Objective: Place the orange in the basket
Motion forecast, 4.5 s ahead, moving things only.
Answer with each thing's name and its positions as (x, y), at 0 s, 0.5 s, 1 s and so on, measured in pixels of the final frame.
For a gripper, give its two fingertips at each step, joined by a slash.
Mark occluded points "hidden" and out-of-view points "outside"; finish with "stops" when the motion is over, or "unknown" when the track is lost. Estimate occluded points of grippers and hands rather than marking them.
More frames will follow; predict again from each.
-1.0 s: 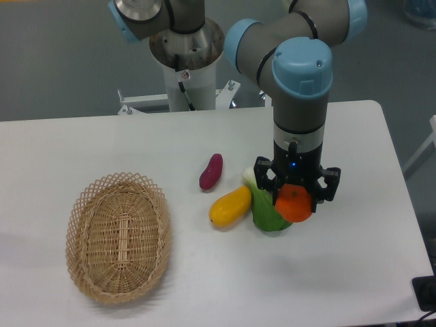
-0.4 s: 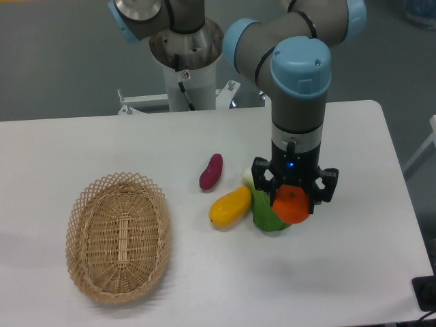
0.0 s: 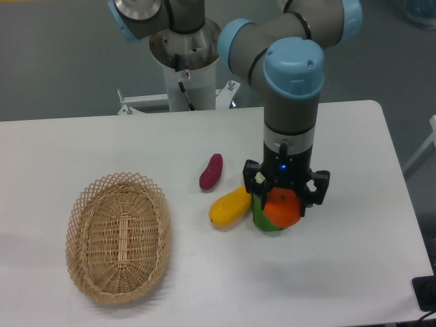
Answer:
orange: (283, 208) (223, 231) (179, 241) (139, 248) (113, 253) (112, 252) (111, 252) (113, 250) stops
gripper: (301, 212)/(271, 206) (252, 229)/(222, 226) (150, 252)/(121, 247) (129, 258)/(103, 251) (128, 257)/(104, 250) (126, 257)/(102, 249) (130, 261)/(93, 249) (139, 260)/(102, 249) (142, 255)/(107, 240) (175, 236)/(141, 216)

